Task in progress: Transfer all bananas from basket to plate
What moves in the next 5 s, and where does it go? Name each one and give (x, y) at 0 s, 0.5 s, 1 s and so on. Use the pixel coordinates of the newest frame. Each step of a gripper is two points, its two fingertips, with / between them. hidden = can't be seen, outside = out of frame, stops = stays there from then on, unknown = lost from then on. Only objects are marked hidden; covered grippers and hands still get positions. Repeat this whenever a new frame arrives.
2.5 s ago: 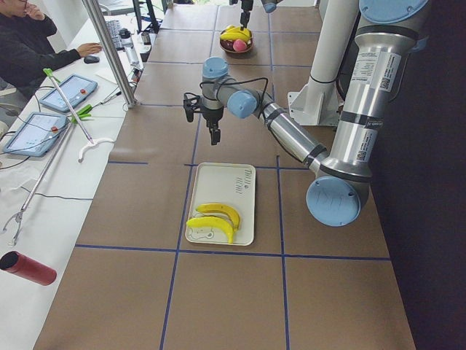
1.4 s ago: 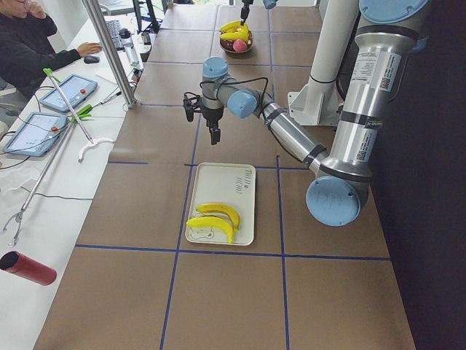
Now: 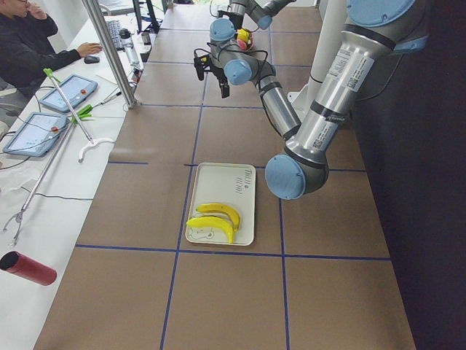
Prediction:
yellow banana: (228, 46) (228, 56) (228, 66) (229, 71) (230, 71) (231, 71) (231, 71) (223, 86) (209, 111) (210, 140) (212, 169)
robot's left gripper: (224, 98)/(219, 81) (226, 87)/(220, 69) (225, 82)/(218, 65) (226, 76)/(219, 60) (227, 77)/(220, 61) (228, 75)/(224, 64) (227, 73)/(225, 67) (218, 80)/(216, 74) (206, 111)/(204, 106) (203, 156)/(202, 151) (213, 186)/(211, 180)
robot's right gripper: (230, 53)/(229, 54) (237, 68)/(236, 68) (241, 70)/(240, 70) (242, 71)/(241, 70) (243, 70)/(241, 70) (243, 70)/(241, 70) (245, 68)/(242, 67) (247, 63)/(243, 64) (249, 58)/(245, 59) stops

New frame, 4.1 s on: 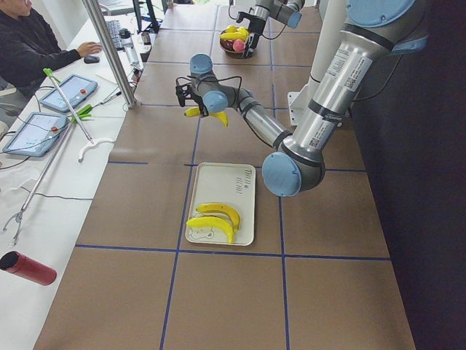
yellow banana: (208, 114) (210, 143) (212, 172) (214, 195) stops
robot's left gripper: (204, 115)/(203, 110) (205, 161)/(204, 156) (213, 187)/(211, 182) (211, 194)/(209, 183) (211, 187)/(208, 171) (218, 159)/(215, 142) (224, 146)/(220, 129) (226, 143)/(222, 127) stops
robot's right gripper: (249, 58)/(245, 59) (249, 57)/(245, 58) (249, 56)/(246, 55) (245, 53)/(244, 50) (243, 49)/(242, 45) (245, 41)/(243, 34) (241, 36)/(241, 27) (237, 36)/(238, 26) (233, 39)/(234, 28) stops

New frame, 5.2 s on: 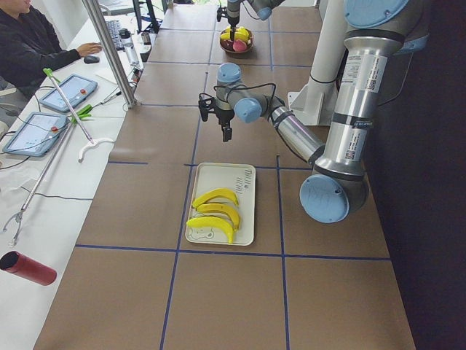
yellow banana: (235, 36) (236, 35) (237, 32) (239, 27) (241, 28) (243, 41) (247, 50) (252, 54) (258, 57) (261, 59) (261, 59)
robot's left gripper: (225, 141)/(221, 125) (225, 141)/(221, 125) (225, 141)/(221, 125) (225, 141)/(221, 125) (225, 122)/(220, 106) (229, 101)/(221, 84) (229, 84)/(221, 67) (238, 76)/(230, 58) (249, 69)/(242, 51) (251, 68)/(244, 52) (253, 66)/(248, 53)
robot's right gripper: (234, 41)/(236, 31) (235, 40)/(236, 35) (236, 33)/(237, 28) (240, 24)/(240, 21) (238, 25)/(237, 24) (239, 42)/(238, 43) (250, 55)/(249, 57) (258, 58)/(255, 60) stops

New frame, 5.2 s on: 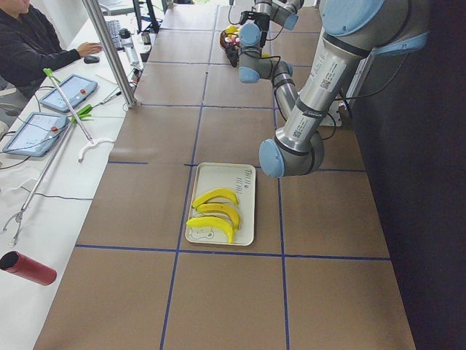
yellow banana: (261, 59) (250, 70) (238, 81) (231, 101) (229, 131) (227, 160) (225, 174) (224, 180) stops
robot's left gripper: (252, 64)/(249, 55) (251, 63)/(248, 55) (234, 72)/(231, 66) (217, 103)/(213, 96) (214, 140)/(212, 134) (219, 167)/(215, 161) (219, 175)/(216, 170) (216, 173)/(209, 159) (209, 161)/(205, 146) (185, 177)/(189, 160) (175, 210)/(182, 188)
robot's right gripper: (259, 57)/(256, 59) (261, 52)/(256, 57) (265, 43)/(260, 50) (263, 35)/(258, 41) (249, 34)/(247, 38) (246, 35)/(245, 38) (246, 35)/(245, 38) (244, 34)/(243, 36) (236, 31)/(234, 27) (227, 18)/(223, 13) (228, 6)/(225, 2)

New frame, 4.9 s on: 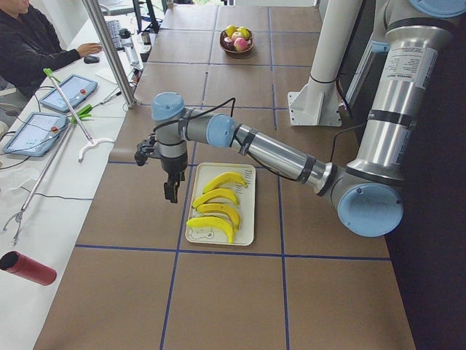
robot's left gripper: (175, 201)/(182, 181) (184, 248)/(190, 221) (202, 267)/(206, 238) (204, 265)/(208, 237) (210, 264)/(214, 236) (210, 262)/(212, 234) stops
robot's right gripper: (226, 7)/(223, 4) (229, 5)/(227, 0) (230, 5)/(228, 0) (231, 5)/(229, 1) (232, 5)/(231, 1) (234, 3)/outside (240, 1)/outside stops

